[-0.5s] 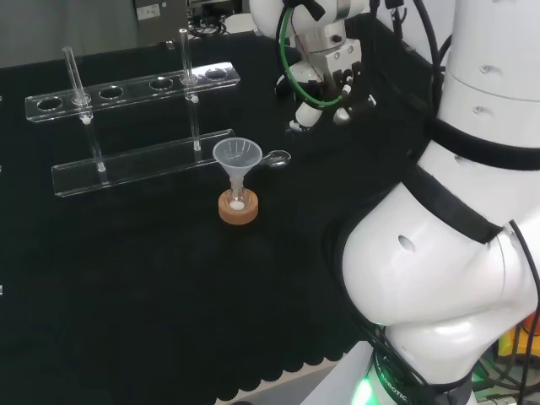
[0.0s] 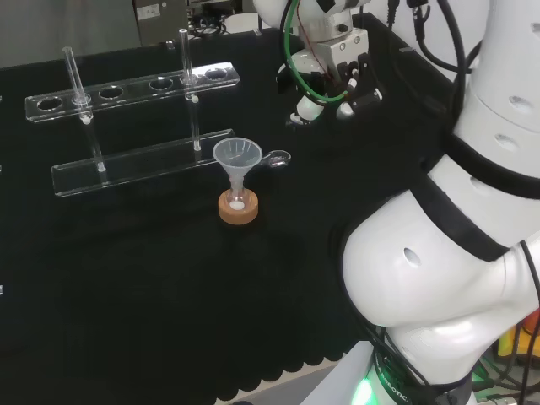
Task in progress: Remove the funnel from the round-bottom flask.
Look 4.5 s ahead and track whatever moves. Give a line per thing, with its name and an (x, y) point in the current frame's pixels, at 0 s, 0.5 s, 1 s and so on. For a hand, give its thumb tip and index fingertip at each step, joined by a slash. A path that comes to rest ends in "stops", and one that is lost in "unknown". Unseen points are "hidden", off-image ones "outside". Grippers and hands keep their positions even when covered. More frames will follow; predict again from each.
five-fingered robot hand: (289, 123)/(279, 87) (271, 135)/(260, 93) (252, 147)/(240, 99) (239, 158)/(225, 106) (234, 168)/(215, 115) (232, 176)/(209, 125) (235, 183)/(210, 135) (236, 188)/(211, 142) (235, 186)/(208, 143) (234, 185)/(206, 144)

